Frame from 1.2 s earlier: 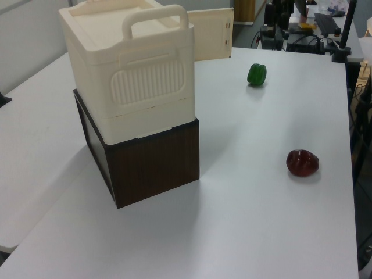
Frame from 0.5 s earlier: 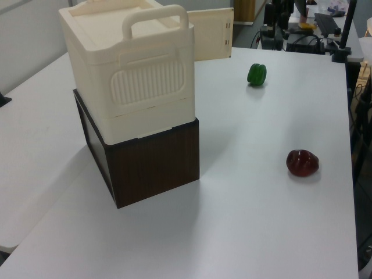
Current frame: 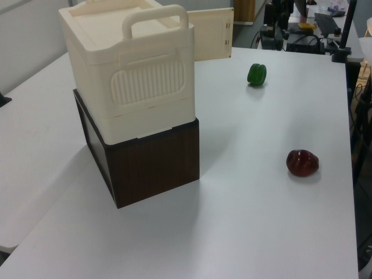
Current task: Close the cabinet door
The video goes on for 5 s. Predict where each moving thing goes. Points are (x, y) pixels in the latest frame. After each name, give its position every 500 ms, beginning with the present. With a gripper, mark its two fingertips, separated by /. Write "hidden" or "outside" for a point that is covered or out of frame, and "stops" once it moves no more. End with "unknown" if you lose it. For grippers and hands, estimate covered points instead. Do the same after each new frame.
cream cabinet door: (192, 36) (192, 36) (192, 36) (192, 36) (192, 36) (192, 36) (192, 41) (191, 46) (188, 48) (183, 51) (175, 54)
gripper: (284, 29)/(272, 37) (282, 32)/(274, 39) (278, 37)/(278, 37) (270, 29)/(270, 29) (243, 22)/(244, 22) (222, 26)/(222, 26) (213, 31)/(213, 31) (205, 42)/(205, 42) (199, 50)/(199, 50) (195, 64)/(195, 64) (181, 69)/(181, 69)

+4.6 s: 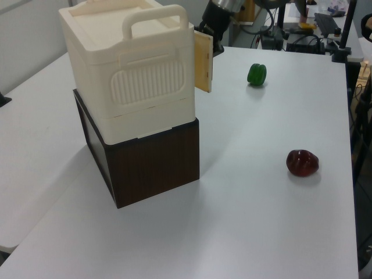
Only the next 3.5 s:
cream cabinet door: (181, 52) (173, 54) stops
gripper: (193, 67)/(194, 67) (180, 71)/(180, 71) (178, 74)/(178, 75) (181, 76)/(181, 76) (219, 67)/(219, 67) (249, 49)/(249, 49) (265, 40)/(260, 46) (270, 33)/(260, 42)

